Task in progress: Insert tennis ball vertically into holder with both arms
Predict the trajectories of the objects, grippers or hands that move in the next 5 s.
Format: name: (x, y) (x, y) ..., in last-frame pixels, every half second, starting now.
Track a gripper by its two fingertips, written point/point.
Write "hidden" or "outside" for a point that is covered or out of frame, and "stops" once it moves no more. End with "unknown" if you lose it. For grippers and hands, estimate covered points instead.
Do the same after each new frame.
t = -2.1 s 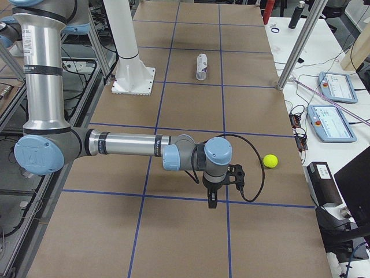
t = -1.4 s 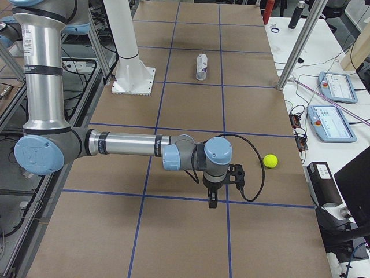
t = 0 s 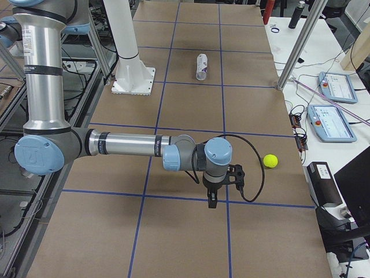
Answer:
robot's left gripper: (236, 6)/(229, 11) (239, 29)/(228, 33) (231, 48)/(218, 51) (218, 63)/(205, 64) (212, 68)/(199, 69) (210, 70)/(198, 71) (207, 74)/(195, 74) (206, 75)/(194, 76) stops

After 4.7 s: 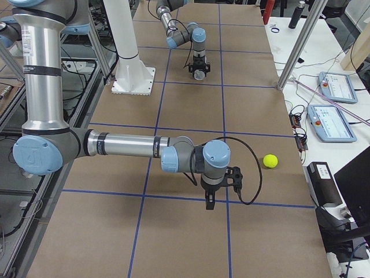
clear tennis ball can: (200, 67) (203, 63) (205, 59) (208, 56) (216, 56) (216, 61) (215, 66) (214, 71) stops
robot's left gripper: (205, 78)/(194, 78) (205, 76)/(195, 77) (213, 67)/(202, 69) (216, 58)/(205, 61) (226, 49)/(216, 53) (231, 51)/(223, 55) (224, 60)/(216, 64) (222, 62)/(214, 66) stops
robot's right gripper: (208, 185)/(209, 206) (208, 185)/(209, 206) (208, 185)/(209, 206) (209, 185)/(209, 205) (209, 185)/(209, 205) (209, 185)/(209, 205) (209, 185)/(209, 205) (209, 185)/(209, 205) (209, 184)/(209, 205) (210, 182)/(211, 203) (206, 163)/(206, 181)

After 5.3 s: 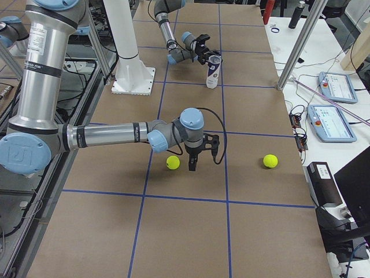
yellow tennis ball: (173, 163) (173, 163) (173, 163) (176, 158) (191, 137) (205, 116) (215, 87) (218, 64) (217, 49) (214, 59) (211, 72)
robot's right gripper: (197, 153)/(195, 170) (181, 154)/(178, 169) (175, 155)/(172, 170) (172, 158)/(171, 171) (182, 145)/(181, 155) (206, 113)/(204, 122) (217, 72)/(214, 80) (220, 49)/(217, 56) (216, 47)/(213, 54) stops

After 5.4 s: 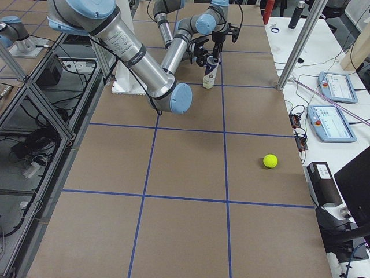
yellow tennis ball: (270, 161) (270, 161) (270, 161) (270, 161) (270, 162) (272, 159) (275, 153) (271, 141) (253, 114) (235, 87) (220, 63)
robot's right gripper: (219, 51)/(215, 61) (233, 82)/(234, 92) (251, 125)/(256, 137) (262, 152)/(270, 162) (267, 158)/(276, 166) (265, 158)/(274, 166) (269, 160)/(275, 166) (271, 139)/(275, 146) (259, 104)/(259, 112) (232, 74)/(230, 82) (216, 57)/(214, 65)

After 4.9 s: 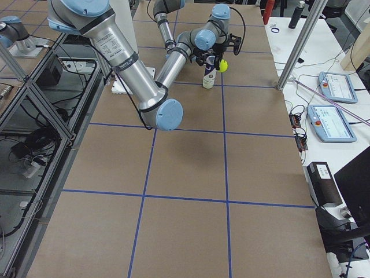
yellow tennis ball: (221, 66) (214, 53) (211, 62) (210, 75) stops
robot's left gripper: (220, 64)/(210, 69) (219, 65)/(208, 70) (219, 65)/(208, 70) (219, 65)/(208, 70) (219, 64)/(208, 69) (219, 61)/(208, 66) (220, 56)/(209, 60) (226, 44)/(215, 49) (236, 30)/(226, 37) (242, 15)/(233, 20) (239, 1)/(232, 5)
robot's right gripper: (218, 60)/(216, 68) (212, 50)/(209, 57) (212, 47)/(209, 54) (212, 43)/(208, 54) (213, 45)/(210, 55) (222, 59)/(221, 69) (236, 84)/(239, 95) (243, 121)/(249, 135) (231, 162)/(238, 180) (223, 175)/(227, 195) (222, 177)/(227, 197)

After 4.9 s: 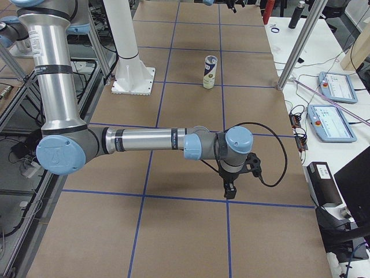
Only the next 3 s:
robot's left gripper: (241, 2)/(234, 7) (228, 1)/(224, 5) (217, 0)/(216, 5) outside/(216, 1) outside/(214, 0) outside/(211, 0) outside/(210, 0)

